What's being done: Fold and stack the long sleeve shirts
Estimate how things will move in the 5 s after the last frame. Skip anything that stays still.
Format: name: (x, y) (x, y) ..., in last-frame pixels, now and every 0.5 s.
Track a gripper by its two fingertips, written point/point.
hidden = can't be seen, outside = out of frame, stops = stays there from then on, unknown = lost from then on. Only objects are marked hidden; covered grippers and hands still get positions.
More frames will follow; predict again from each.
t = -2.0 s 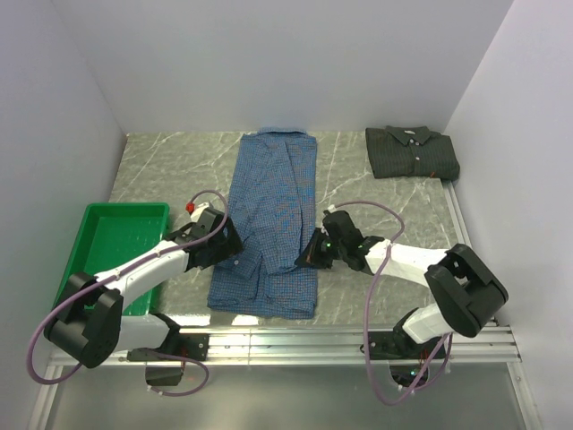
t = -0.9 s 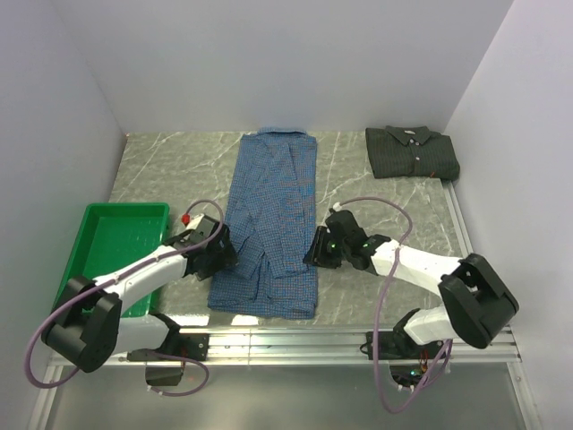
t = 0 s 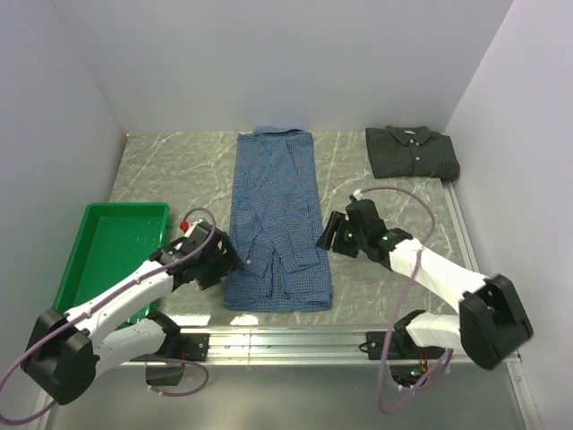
blue checked shirt: (277, 223) (277, 223) (277, 225) (277, 224) (275, 207) (270, 187) (271, 180) (271, 179) (271, 179) (271, 183) (271, 185)
robot's left gripper: (220, 280)/(244, 266) (223, 303)/(243, 291) (235, 308)/(240, 305) (233, 311)/(233, 311) (240, 251)/(240, 251) (231, 186)/(231, 186) (238, 170)/(238, 169) (229, 170)/(246, 160) (224, 144)/(246, 134) (236, 205)/(258, 195) (234, 217)/(256, 206)
robot's right gripper: (318, 244)/(333, 249) (324, 281)/(340, 287) (321, 291)/(328, 294) (328, 297)/(328, 297) (314, 247)/(314, 247) (303, 190)/(303, 190) (306, 178)/(306, 178) (303, 164)/(313, 169) (305, 153)/(316, 155) (290, 204)/(301, 207) (291, 196)/(302, 199)

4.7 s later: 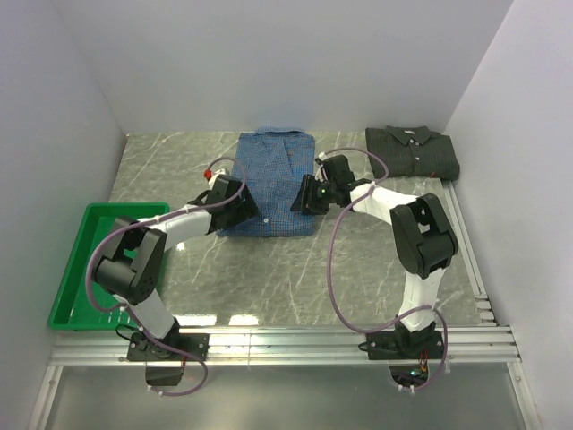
blue checked shirt: (271, 185) (271, 185) (272, 194) (270, 207) (268, 212) stops
robot's left gripper: (236, 221)/(258, 211) (232, 208)/(254, 196) (232, 228)/(252, 215) (242, 264)/(264, 253) (233, 215)/(253, 207) (239, 221)/(257, 214) (236, 223)/(254, 215) (227, 231)/(245, 222) (220, 233)/(241, 225) (222, 229)/(242, 220) (225, 236)/(242, 225)
robot's right gripper: (292, 209)/(302, 212) (287, 190)/(296, 194) (290, 234)/(297, 240) (301, 236)/(311, 239) (284, 201)/(292, 202) (268, 216)/(273, 218) (268, 216)/(273, 217) (271, 213)/(271, 213) (265, 217)/(265, 217) (280, 197)/(284, 199) (294, 202)/(298, 205)

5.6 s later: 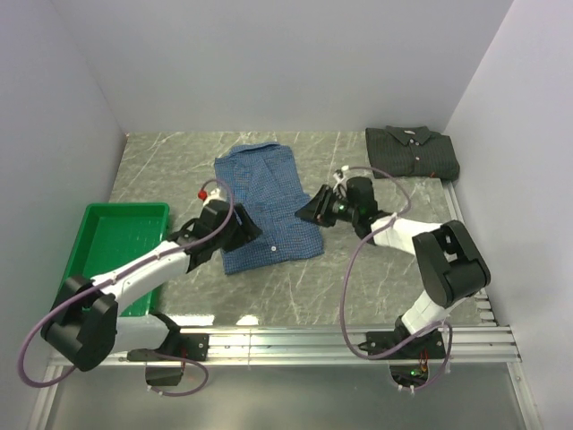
blue checked shirt: (265, 210) (265, 210) (265, 210) (265, 210) (265, 210) (265, 210) (271, 213) (275, 223) stops
robot's left gripper: (243, 240)/(260, 231) (245, 263)/(251, 260) (242, 264)/(248, 261) (228, 246)/(250, 238) (229, 180)/(251, 174) (224, 186)/(243, 180) (221, 205)/(238, 194) (234, 248)/(255, 235) (276, 241)/(307, 245) (319, 268)/(340, 287) (326, 273)/(338, 285)
robot's right gripper: (295, 214)/(300, 217) (276, 250)/(280, 253) (302, 241)/(306, 245) (314, 232)/(319, 235) (287, 239)/(298, 241) (278, 247)/(289, 249) (305, 229)/(316, 232) (330, 213)/(341, 214) (359, 193)/(385, 202) (379, 221)/(403, 236) (376, 226)/(399, 242)

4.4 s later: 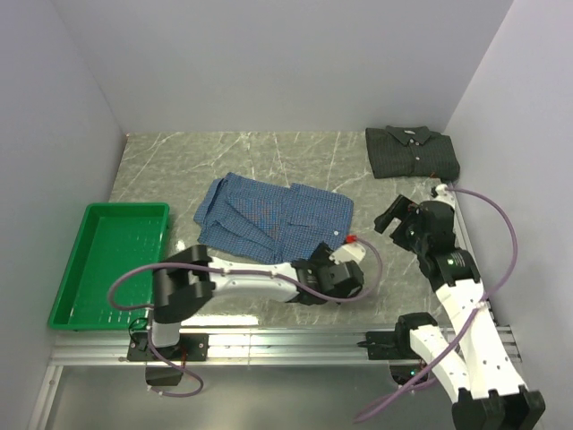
blue checked shirt: (275, 224) (275, 224) (275, 224) (276, 225) (278, 226) (280, 228) (282, 230) (289, 232) (299, 230) (313, 221) (308, 222)
robot's left gripper: (317, 266)/(340, 284) (325, 272)/(339, 287) (327, 278)/(327, 278) (329, 267)/(329, 267) (332, 271)/(332, 271) (330, 271)/(341, 277) (256, 202)/(279, 200) (205, 220)/(218, 214) (218, 226)/(221, 225) (242, 256)/(244, 254) (241, 249)/(252, 242)
robot's right gripper: (377, 219)/(403, 234) (376, 227)/(399, 243) (364, 226)/(382, 244) (343, 232)/(355, 251) (331, 231)/(338, 248) (334, 242)/(334, 242) (338, 234)/(338, 234) (346, 232)/(346, 232) (354, 229)/(354, 229) (364, 201)/(364, 201) (356, 198)/(356, 198)

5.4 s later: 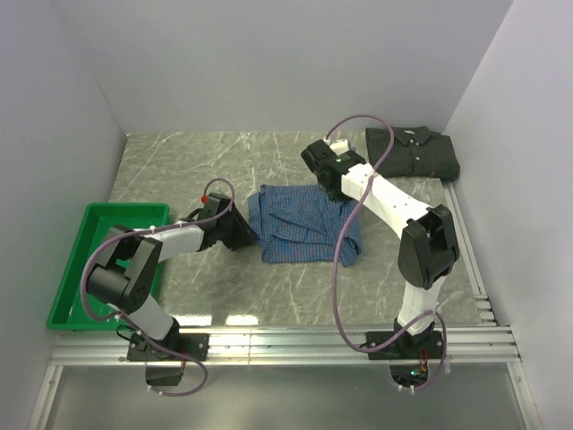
blue checked shirt: (307, 220) (300, 223) (293, 225) (288, 227) (287, 229) (287, 231) (286, 232) (286, 233) (286, 234) (286, 234) (282, 234)
robot's left gripper: (250, 243)/(258, 237) (260, 243)/(260, 243) (260, 255)/(260, 255) (260, 257)/(260, 257) (259, 258)/(259, 258) (258, 258)/(258, 258) (256, 259)/(256, 259) (253, 259)/(254, 258) (246, 243)/(258, 232) (274, 218)/(282, 212) (259, 236)/(267, 229)
robot's right gripper: (351, 198)/(351, 198) (336, 194)/(337, 194) (306, 210)/(306, 210) (286, 220)/(286, 220) (271, 223)/(279, 219) (273, 223)/(273, 223) (269, 224)/(269, 224) (259, 232)/(267, 228) (299, 204)/(311, 204) (313, 225)/(321, 227) (312, 246)/(318, 249)

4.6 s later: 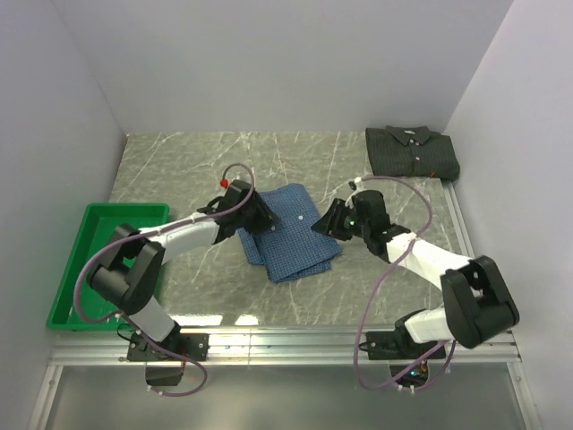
blue checked shirt: (286, 234) (281, 234) (281, 234) (278, 236) (277, 237) (275, 237) (274, 237) (273, 237) (272, 236) (273, 236) (280, 233)
robot's left gripper: (271, 225)/(278, 219) (257, 235)/(267, 228) (276, 253)/(287, 248) (269, 278)/(278, 274) (255, 213)/(267, 203) (248, 206)/(257, 196) (247, 197)/(257, 187) (251, 204)/(260, 194) (248, 203)/(268, 186) (243, 256)/(260, 245) (245, 234)/(262, 227)
robot's right gripper: (312, 228)/(319, 230) (312, 245)/(318, 248) (309, 238)/(314, 240) (311, 258)/(315, 261) (291, 190)/(297, 193) (282, 207)/(286, 212) (275, 180)/(280, 184) (283, 187)/(287, 192) (306, 193)/(312, 197) (316, 244)/(325, 246) (293, 272)/(293, 272)

